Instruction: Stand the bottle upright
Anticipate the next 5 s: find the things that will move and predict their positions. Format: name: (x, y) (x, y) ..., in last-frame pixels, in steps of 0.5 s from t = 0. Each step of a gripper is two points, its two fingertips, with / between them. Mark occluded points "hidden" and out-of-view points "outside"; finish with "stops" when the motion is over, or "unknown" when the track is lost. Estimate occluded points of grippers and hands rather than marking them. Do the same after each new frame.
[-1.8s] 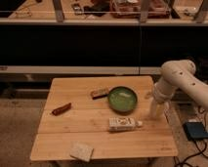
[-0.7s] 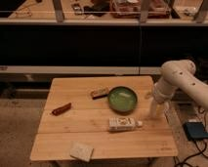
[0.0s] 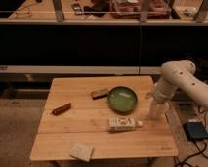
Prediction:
robot's right gripper: (153, 115)/(144, 98) (153, 115)/(144, 98) (153, 115)/(144, 98) (148, 121)/(140, 105) (142, 129)/(137, 113) (138, 130)/(134, 113) (138, 130)/(133, 112) (140, 131)/(134, 114) (140, 132)/(134, 115) (141, 132)/(135, 114) (142, 132)/(136, 114)

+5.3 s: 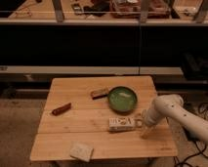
robot's right gripper: (140, 133)/(134, 116) (137, 132)/(130, 115) (137, 129)/(130, 112) (138, 130)/(131, 113) (138, 130)/(132, 113) (140, 131)/(134, 114) (140, 132)/(134, 115) (141, 133)/(135, 116) (140, 133)/(134, 117) (138, 127)/(135, 120) (137, 121)/(137, 120)

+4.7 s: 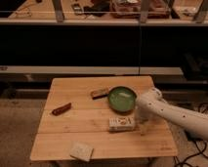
white labelled plastic bottle: (124, 124) (124, 122) (124, 120) (122, 120) (121, 119) (122, 118) (124, 110) (125, 107) (125, 107) (125, 116) (126, 120)
robot's right gripper: (137, 124)/(136, 121) (138, 119)/(138, 118) (139, 114)/(139, 113) (138, 113)/(138, 112) (137, 113)/(136, 111) (138, 111)/(138, 110) (141, 101)/(141, 100) (145, 99)/(145, 97) (146, 100)/(145, 98) (142, 108)/(142, 107) (144, 114)/(143, 112)

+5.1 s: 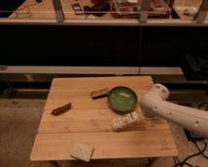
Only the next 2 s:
white labelled plastic bottle: (127, 121) (128, 119) (131, 116) stops
robot's right gripper: (144, 113)/(143, 112) (141, 111)/(141, 110) (148, 109)/(147, 107) (147, 106)/(146, 105) (150, 108)/(147, 103)

